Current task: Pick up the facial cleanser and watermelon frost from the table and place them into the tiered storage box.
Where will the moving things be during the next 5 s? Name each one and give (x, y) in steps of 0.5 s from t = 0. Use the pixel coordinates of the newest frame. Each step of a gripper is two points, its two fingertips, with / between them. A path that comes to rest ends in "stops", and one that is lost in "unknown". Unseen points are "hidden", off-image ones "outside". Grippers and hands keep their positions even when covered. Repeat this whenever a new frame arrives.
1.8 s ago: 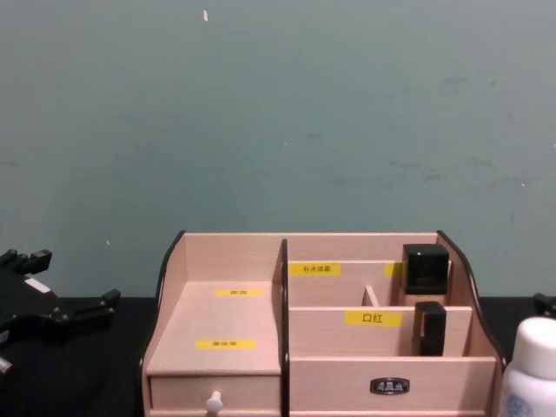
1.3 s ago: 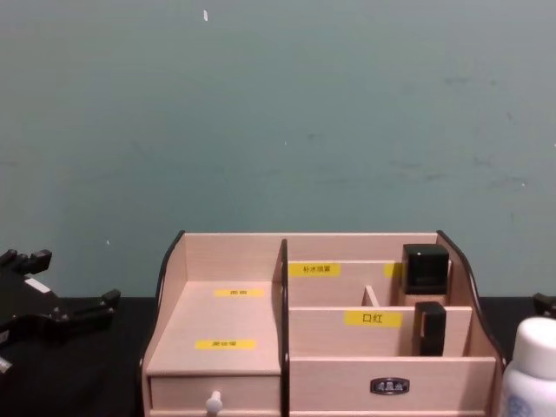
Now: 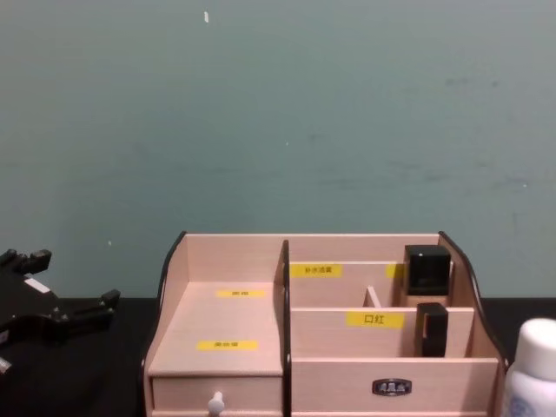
white spray bottle: (532, 415) (532, 415) (532, 415) (532, 415) (532, 415) (532, 415) (532, 415) (532, 415) (534, 415) (459, 309) (387, 226)
robot's right gripper: outside outside outside outside outside outside (490, 413)/(551, 368) (493, 411)/(549, 369) (502, 403)/(539, 375) (486, 387)/(524, 357) (345, 204)/(385, 180)

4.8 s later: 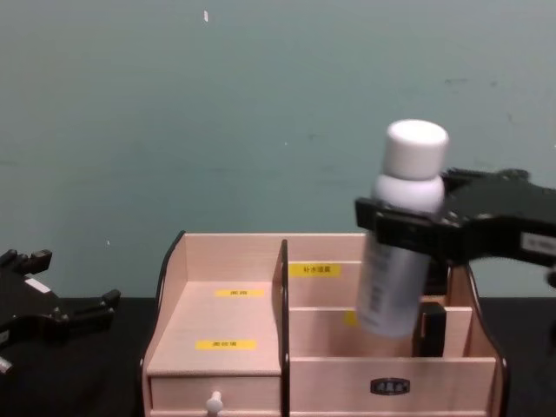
white spray bottle: (402, 229) (363, 222) (352, 217) (351, 220) (347, 232) (343, 251) (342, 266) (339, 276) stops
robot's right gripper: (367, 211)/(407, 186) (331, 203)/(370, 182) (321, 198)/(359, 179) (324, 200)/(361, 182) (319, 213)/(355, 195) (314, 235)/(349, 217) (313, 255)/(348, 237) (309, 257)/(352, 235) (319, 221)/(378, 189) (390, 282)/(453, 237) outside/(488, 376)

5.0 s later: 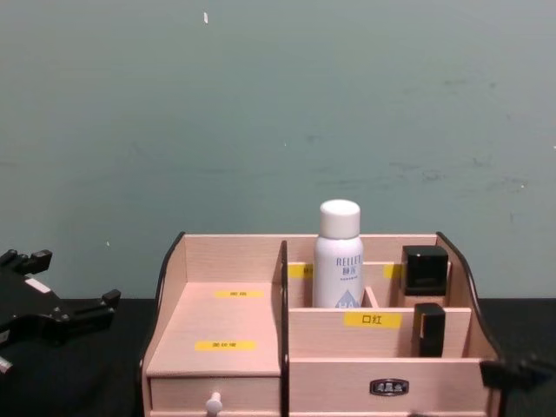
robot's right gripper: outside/(488, 376) outside outside outside outside outside outside outside outside (295, 369)/(344, 332) (211, 303)/(263, 273)

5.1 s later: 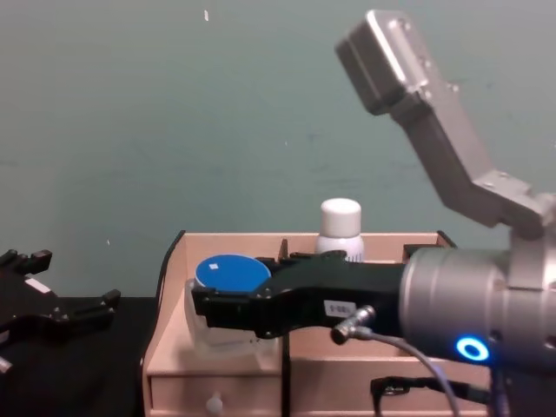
cream jar with blue lid: (231, 307) (235, 300) (238, 297) (240, 303) (237, 306) (232, 307) stops
robot's right gripper: (204, 298)/(256, 270) (208, 295)/(257, 271) (214, 286)/(262, 264) (215, 292)/(262, 270) (206, 297)/(271, 266) (216, 237)/(284, 204) (284, 195)/(359, 157) (399, 206)/(478, 168) (491, 231)/outside (494, 276)/outside (493, 273)/outside

